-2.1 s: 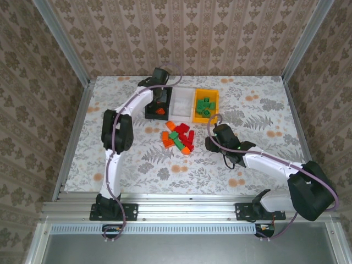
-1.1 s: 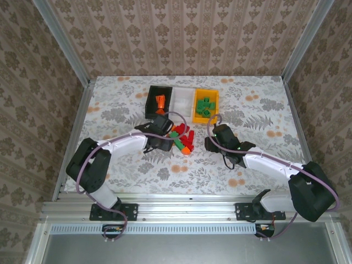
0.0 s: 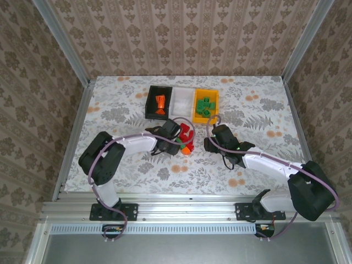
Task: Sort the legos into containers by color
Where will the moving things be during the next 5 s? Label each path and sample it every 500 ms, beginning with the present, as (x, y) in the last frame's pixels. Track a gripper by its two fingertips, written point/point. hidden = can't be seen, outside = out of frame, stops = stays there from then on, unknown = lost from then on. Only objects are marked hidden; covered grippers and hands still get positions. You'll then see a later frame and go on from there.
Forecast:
robot's left gripper: (169, 145)/(175, 148) (168, 145)/(172, 147) (154, 104)/(158, 105) (153, 98)/(158, 98) (153, 104)/(164, 105) (152, 133)/(162, 135) (156, 133)/(165, 134) (161, 131)/(170, 131) (159, 137)/(168, 138) (159, 136)/(166, 137) (156, 132)/(161, 132)

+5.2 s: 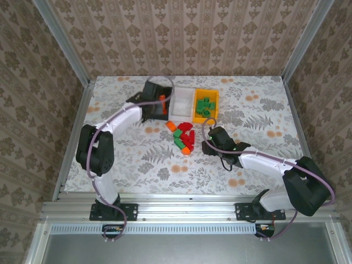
small red brick: hidden hidden (235, 158) hidden hidden hidden hidden hidden hidden hidden (181, 112)
robot's left gripper: (152, 108)/(157, 108) (155, 101)/(160, 101) (154, 101)/(164, 102) (156, 113)/(168, 113) (151, 122)/(163, 123) (146, 137)/(164, 136) (144, 143)/(162, 141) (143, 146)/(160, 144) (140, 149)/(157, 146) stops
robot's right gripper: (206, 145)/(216, 144) (216, 140)/(232, 141) (234, 148)/(249, 156) (228, 155)/(241, 162) (207, 151)/(220, 155) (216, 148)/(230, 151) (220, 150)/(227, 151) (208, 135)/(213, 135) (182, 106)/(187, 105) (177, 104)/(185, 102) (189, 127)/(198, 126)

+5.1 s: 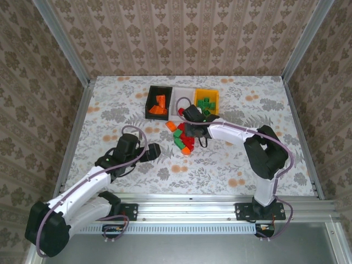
narrow red brick: (191, 138) (193, 140) (196, 143) (198, 145) hidden hidden hidden hidden (188, 110) stops
long red brick: (188, 145) (188, 145) (187, 146) (187, 146) (187, 146) (187, 146) (187, 146) (186, 145) (186, 145) (188, 145) (197, 148)
robot's right gripper: (189, 130)/(197, 129) (191, 131)/(198, 131) (193, 135)/(200, 135) (196, 139)/(202, 139) (190, 124)/(194, 123) (181, 102)/(186, 102) (179, 101)/(186, 99) (183, 115)/(190, 113) (181, 138)/(191, 134) (182, 136)/(191, 133) (188, 138)/(194, 136)

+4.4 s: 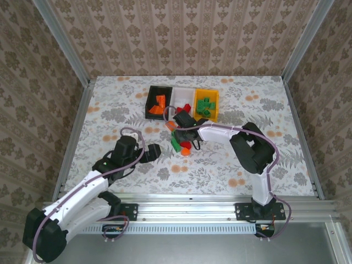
long red brick: (185, 144) (196, 148) (197, 149) (197, 149) (197, 149) (197, 149) (197, 149) (196, 144) hidden hidden hidden
robot's left gripper: (141, 151)/(158, 148) (142, 153)/(158, 150) (142, 153)/(159, 149) (141, 154)/(158, 150) (141, 153)/(158, 149) (145, 153)/(161, 149) (147, 152)/(163, 149) (146, 152)/(162, 148) (146, 152)/(162, 149) (146, 153)/(162, 150) (147, 155)/(164, 152)
robot's right gripper: (180, 136)/(189, 133) (187, 136)/(192, 135) (186, 124)/(191, 122) (180, 103)/(186, 102) (178, 103)/(187, 100) (186, 129)/(198, 124) (199, 157)/(212, 150) (198, 144)/(211, 139) (193, 139)/(206, 132) (196, 138)/(200, 136) (184, 108)/(189, 107)

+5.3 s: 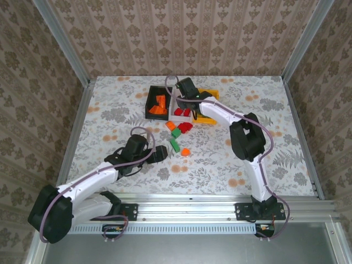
long green brick: (175, 145) hidden hidden hidden hidden hidden (210, 109) stops
robot's left gripper: (148, 155)/(165, 151) (150, 154)/(166, 151) (146, 148)/(162, 142) (131, 157)/(146, 148) (132, 157)/(146, 148) (143, 155)/(157, 147) (154, 150)/(168, 145) (152, 149)/(166, 144) (143, 152)/(157, 146) (141, 153)/(155, 146) (141, 155)/(155, 148)
robot's right gripper: (182, 101)/(187, 99) (179, 101)/(188, 97) (180, 126)/(190, 123) (170, 148)/(180, 144) (171, 146)/(175, 144) (193, 109)/(197, 108) (201, 100)/(207, 99) (200, 106)/(210, 105) (176, 125)/(191, 126) (175, 128)/(188, 132) (174, 129)/(184, 133)

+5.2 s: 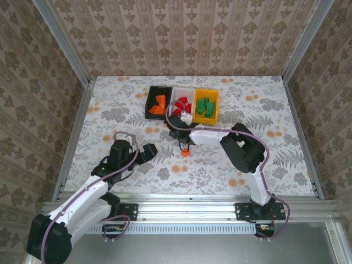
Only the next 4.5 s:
robot's left gripper: (141, 155)/(155, 148) (142, 155)/(155, 148) (143, 156)/(156, 149) (145, 152)/(159, 144) (146, 152)/(160, 145) (149, 148)/(164, 144) (175, 151)/(190, 156) (180, 151)/(191, 155) (184, 150)/(190, 152) (164, 116)/(169, 116)
robot's right gripper: (175, 130)/(183, 133) (180, 136)/(186, 137) (185, 125)/(191, 126) (203, 96)/(209, 97) (202, 98)/(212, 100) (193, 142)/(206, 138) (228, 126)/(241, 130) (226, 126)/(239, 131) (215, 131)/(227, 134) (212, 133)/(223, 136)

